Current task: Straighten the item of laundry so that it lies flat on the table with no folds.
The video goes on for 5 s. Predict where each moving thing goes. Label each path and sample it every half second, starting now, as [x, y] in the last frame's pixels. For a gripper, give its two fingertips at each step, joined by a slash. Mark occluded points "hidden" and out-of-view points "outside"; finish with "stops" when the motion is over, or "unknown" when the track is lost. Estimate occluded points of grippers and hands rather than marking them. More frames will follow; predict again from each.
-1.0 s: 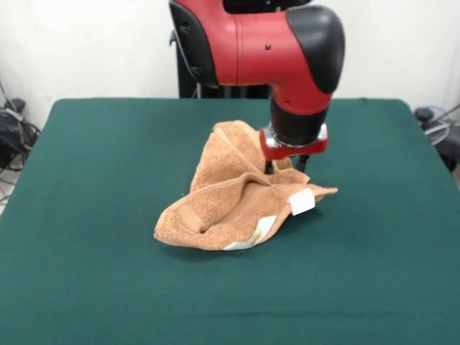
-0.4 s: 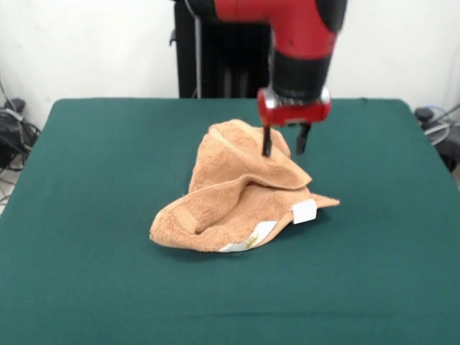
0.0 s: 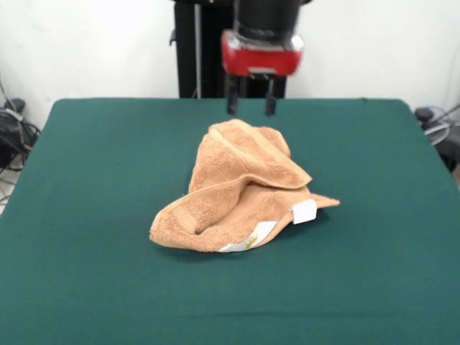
red robot gripper with black fingers: [231, 114]/[270, 115] [183, 107]/[223, 111] [176, 134]/[215, 137] [184, 146]/[222, 148] [195, 152]/[232, 153] [183, 164]/[223, 166] [178, 183]/[220, 185] [193, 201]/[234, 202] [198, 207]/[238, 208] [186, 191]/[226, 192] [178, 163]/[219, 166]

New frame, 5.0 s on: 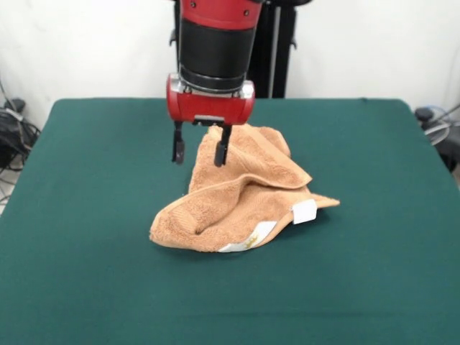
orange towel: [239, 190] [239, 190] [239, 190] [239, 190] [238, 191] [238, 191] [238, 191] [237, 191] [235, 190] [233, 191] [221, 192]
red robot gripper with black fingers: [178, 163]/[219, 166] [191, 161]/[234, 165] [244, 180]/[282, 178] [268, 202]/[302, 200] [262, 208]/[295, 206] [257, 208]/[291, 206] [252, 204]/[286, 203] [230, 199]/[265, 199] [200, 194]/[235, 195] [196, 195]/[231, 196] [157, 191]/[192, 192]

